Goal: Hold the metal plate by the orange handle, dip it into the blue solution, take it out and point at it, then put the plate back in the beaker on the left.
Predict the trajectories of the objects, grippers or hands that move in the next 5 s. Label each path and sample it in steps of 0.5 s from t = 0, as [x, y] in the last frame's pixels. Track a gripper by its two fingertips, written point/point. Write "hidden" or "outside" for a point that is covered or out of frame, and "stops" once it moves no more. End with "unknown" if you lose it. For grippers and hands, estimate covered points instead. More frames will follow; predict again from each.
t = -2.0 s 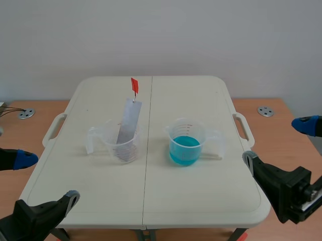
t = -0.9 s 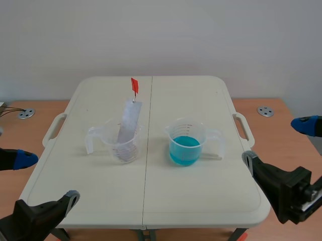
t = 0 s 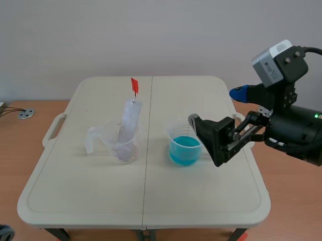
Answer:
metal plate with orange handle: [128, 126] [128, 126] [128, 126] [128, 126] [128, 126] [128, 126] [127, 125] [125, 125] [121, 126] [115, 121] [112, 108]
robot's left gripper: [9, 234]/[9, 234] outside outside outside stops
robot's right gripper: [196, 117]/[234, 95] [161, 104]/[197, 87] [135, 101]/[169, 86] [121, 89]/[155, 74] [114, 92]/[146, 80] [113, 95]/[141, 83] [121, 92]/[134, 86] [127, 87]/[127, 87] [115, 90]/[115, 90] [109, 83]/[110, 82] [108, 68]/[109, 68]

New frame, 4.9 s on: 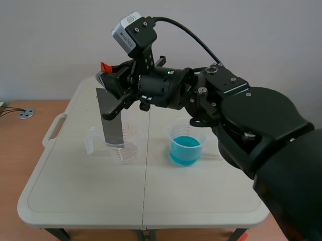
metal plate with orange handle: [110, 114] [119, 84] [150, 71] [181, 63] [202, 64] [203, 69] [203, 67] [202, 66] [202, 67] [198, 75] [198, 84]
robot's left gripper: outside outside outside [0, 222]/[0, 222] [65, 155]/[65, 155] [124, 121]/[124, 121] [146, 118]/[146, 118] [167, 114]/[167, 114] [178, 110]/[178, 110] [170, 113]/[170, 113] [76, 123]/[76, 123]
robot's right gripper: [103, 74]/[103, 74] [115, 37]/[115, 37] [144, 2]/[144, 2] [185, 11]/[185, 11] [209, 8]/[209, 8] [209, 15]/[210, 14] [209, 13]/[209, 12] [209, 12]/[209, 12] [209, 12]/[209, 12] [207, 16]/[208, 16] [205, 37]/[206, 37]

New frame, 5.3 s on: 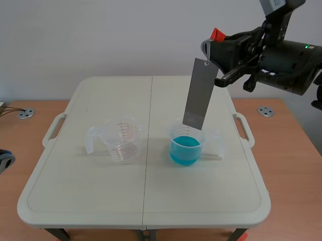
metal plate with orange handle: [201, 89] [192, 110] [190, 128] [190, 130] [190, 130] [190, 130] [190, 130] [190, 130] [188, 123] [187, 116] [188, 98]
robot's left gripper: [9, 158]/[9, 158] outside outside outside outside outside outside outside outside outside outside
robot's right gripper: [209, 45]/[209, 45] [197, 71]/[198, 71] [193, 93]/[193, 93] [192, 99]/[192, 99] [192, 99]/[192, 99] [192, 99]/[192, 99] [192, 99]/[192, 99] [192, 99]/[192, 99] [192, 98]/[192, 97] [191, 80]/[191, 80] [189, 58]/[190, 58]

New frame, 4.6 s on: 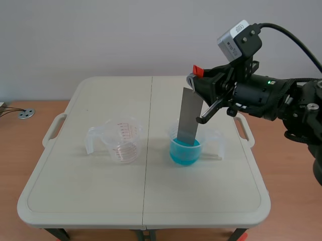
metal plate with orange handle: [190, 113] [188, 94] [191, 85] [186, 73] [186, 73] [186, 73] [186, 73] [186, 73] [187, 73] [186, 72] [174, 65]
robot's left gripper: outside outside [12, 196]/[12, 196] [66, 126]/[66, 126] [123, 113]/[123, 113] [145, 108]/[145, 108] [158, 118]/[158, 118] [159, 117]/[159, 117] [137, 115]/[137, 115] [19, 133]/[19, 133] outside
robot's right gripper: [193, 76]/[193, 76] [192, 51]/[193, 51] [194, 38]/[194, 38] [190, 21]/[190, 21] [189, 21]/[190, 21] [189, 21]/[190, 21] [189, 21]/[190, 21] [189, 21]/[190, 21] [189, 21]/[190, 21] [189, 21]/[190, 20] [177, 10]/[177, 10]

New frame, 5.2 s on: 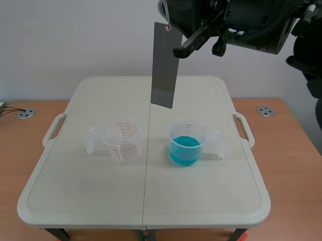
metal plate with orange handle: [166, 60] [136, 47] [124, 70] [115, 84] [101, 88] [104, 91] [105, 100] [112, 116] [118, 126] [121, 129] [122, 125]
robot's right gripper: [165, 3]/[166, 3] outside [114, 19]/[114, 19] [102, 38]/[102, 38] [86, 42]/[87, 42] [89, 47]/[89, 46] [91, 51]/[91, 51] [103, 79]/[103, 78] [112, 94]/[112, 94] [115, 97]/[115, 97] [103, 106]/[127, 87]

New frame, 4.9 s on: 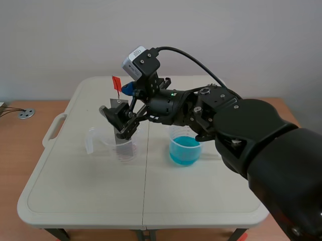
robot's left gripper: outside outside outside outside [8, 88]/[53, 116] [78, 83]/[119, 117] [91, 99]/[132, 134] [91, 101]/[131, 136] [91, 103]/[131, 138] [91, 103]/[131, 138] [91, 107]/[130, 142]
robot's right gripper: [106, 106]/[125, 90] [102, 101]/[133, 79] [131, 65]/[164, 45] [174, 96]/[205, 73] [215, 111]/[249, 86] [228, 138]/[263, 111] stops

